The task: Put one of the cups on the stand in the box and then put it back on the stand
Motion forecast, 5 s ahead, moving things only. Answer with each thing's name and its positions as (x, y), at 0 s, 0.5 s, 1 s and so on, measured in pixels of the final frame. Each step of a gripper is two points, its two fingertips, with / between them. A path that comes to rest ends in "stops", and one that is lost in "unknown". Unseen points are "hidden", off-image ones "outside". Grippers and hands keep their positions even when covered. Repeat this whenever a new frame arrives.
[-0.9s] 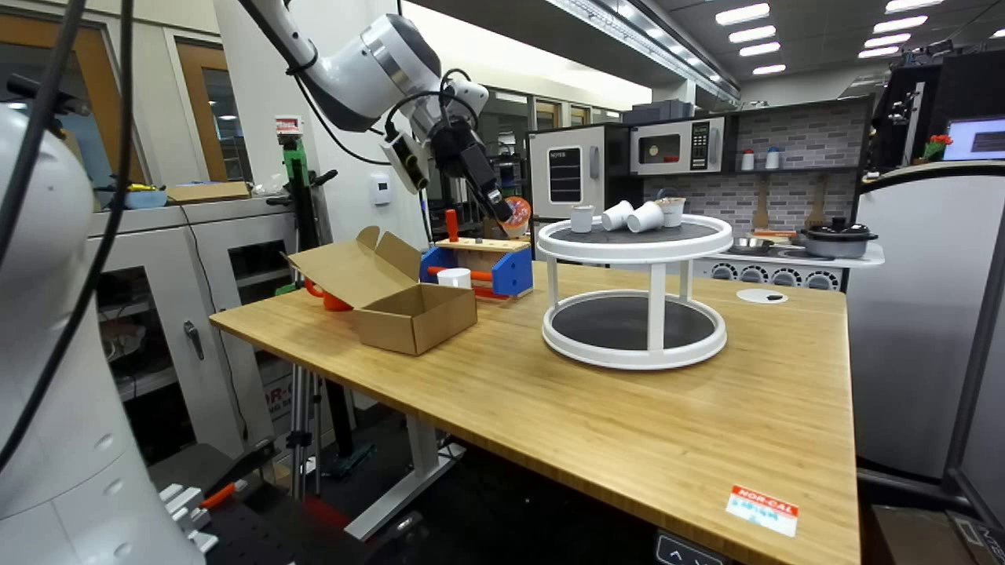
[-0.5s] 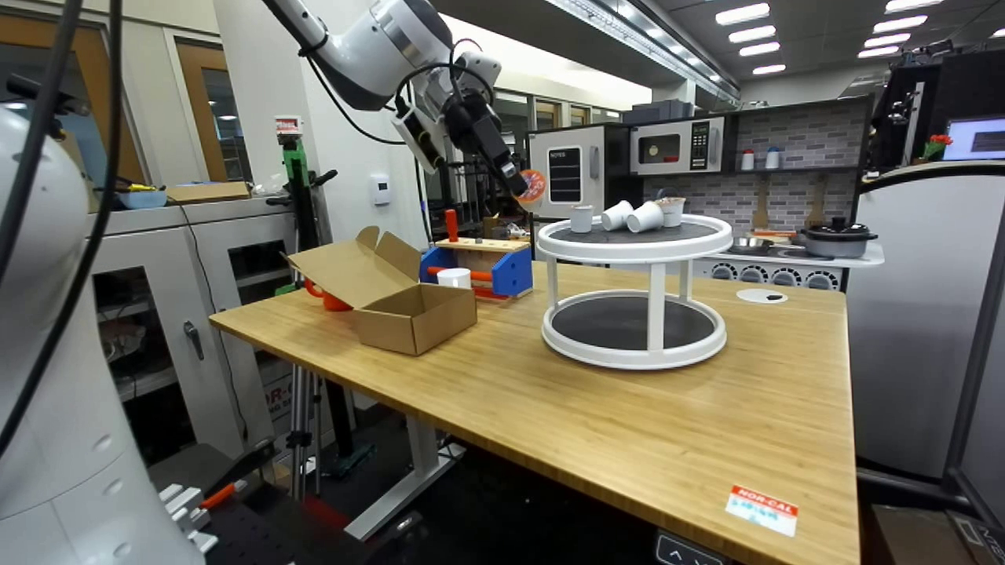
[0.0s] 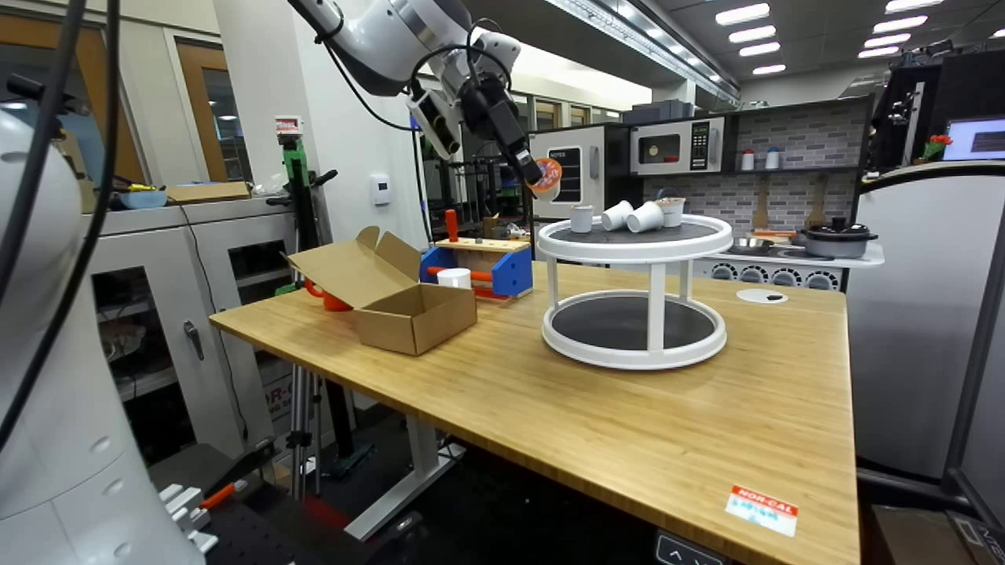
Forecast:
white coffee pod with orange lid: (545, 179) (555, 189) (568, 193) (573, 195) (577, 198) (581, 200) (583, 202) (585, 203) (588, 212) (591, 224) (591, 229)
gripper: (538, 180)/(541, 195) (549, 191)/(548, 203) (565, 195)/(563, 206) (565, 194)/(563, 206) (570, 208)/(570, 220) (578, 199)/(578, 213) (582, 200)/(580, 218) (582, 200)/(576, 220) (579, 204)/(572, 224) (576, 203)/(565, 231) (570, 200)/(556, 237)

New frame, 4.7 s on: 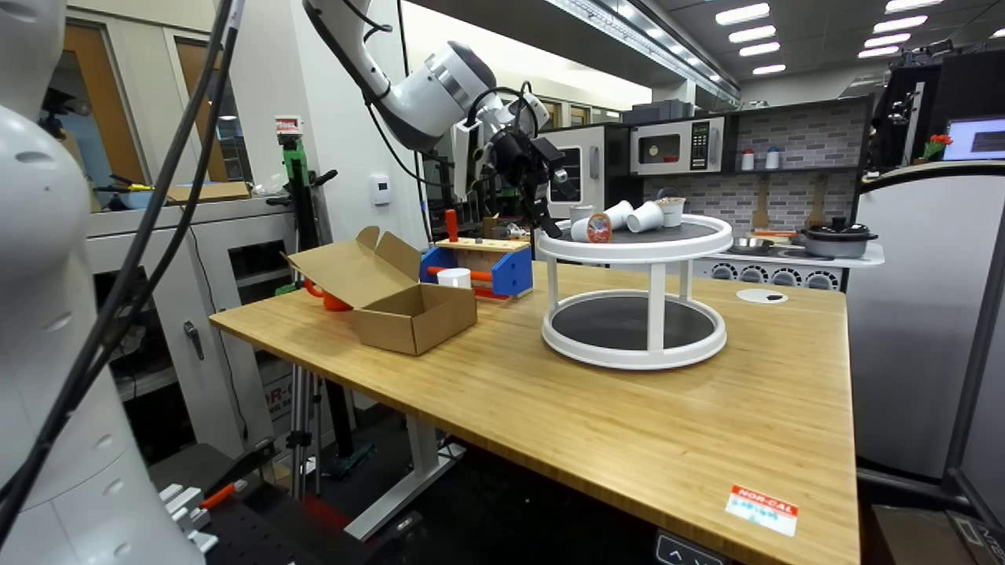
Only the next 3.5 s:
gripper: (573, 199)/(558, 235) (569, 201)/(554, 237) (569, 200)/(556, 236) (585, 151)/(579, 190) (556, 142)/(546, 177) (520, 172)/(500, 200) (519, 179)/(493, 206) (523, 166)/(506, 197)

